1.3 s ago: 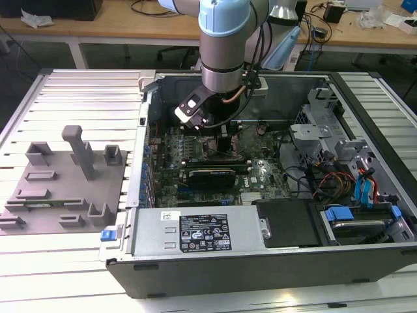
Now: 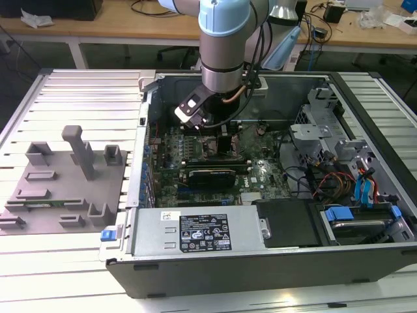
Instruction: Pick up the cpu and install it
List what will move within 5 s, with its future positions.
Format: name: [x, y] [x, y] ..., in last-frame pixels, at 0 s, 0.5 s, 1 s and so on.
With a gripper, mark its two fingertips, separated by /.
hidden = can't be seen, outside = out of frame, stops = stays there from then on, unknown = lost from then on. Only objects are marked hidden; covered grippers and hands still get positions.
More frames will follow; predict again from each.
gripper: [221, 155]/[218, 137] [221, 155]/[218, 137] [221, 155]/[218, 138] [221, 155]/[219, 139] [221, 154]/[219, 139] [222, 154]/[219, 139] [222, 154]/[219, 138] [222, 153]/[220, 137] [222, 152]/[220, 137] [222, 151]/[220, 138] [221, 147]/[221, 143]

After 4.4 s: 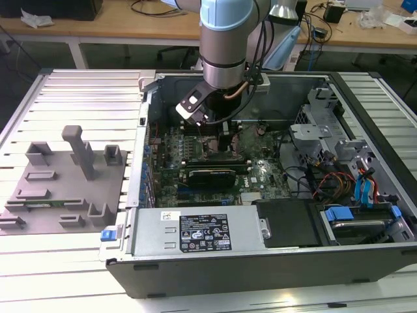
gripper: [222, 152]/[220, 137] [221, 148]/[220, 142] [221, 145]/[221, 145] [218, 145]/[218, 145] [219, 146]/[219, 146] [219, 147]/[219, 147] [219, 147]/[219, 147] [219, 144]/[219, 143] [220, 137]/[220, 137] stops

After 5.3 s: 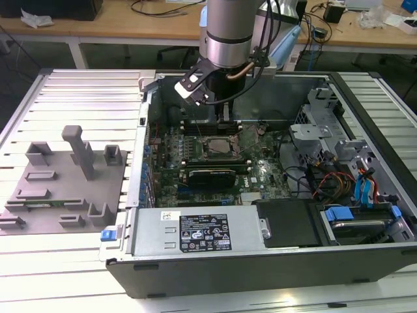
gripper: [221, 134]/[221, 134] [221, 134]/[221, 133] [221, 132]/[221, 132] [221, 128]/[221, 128] [222, 128]/[222, 128] [225, 128]/[225, 128] [229, 128]/[229, 128] [234, 128]/[234, 128] [242, 128]/[242, 128] [250, 128]/[250, 128] [257, 128]/[257, 127]

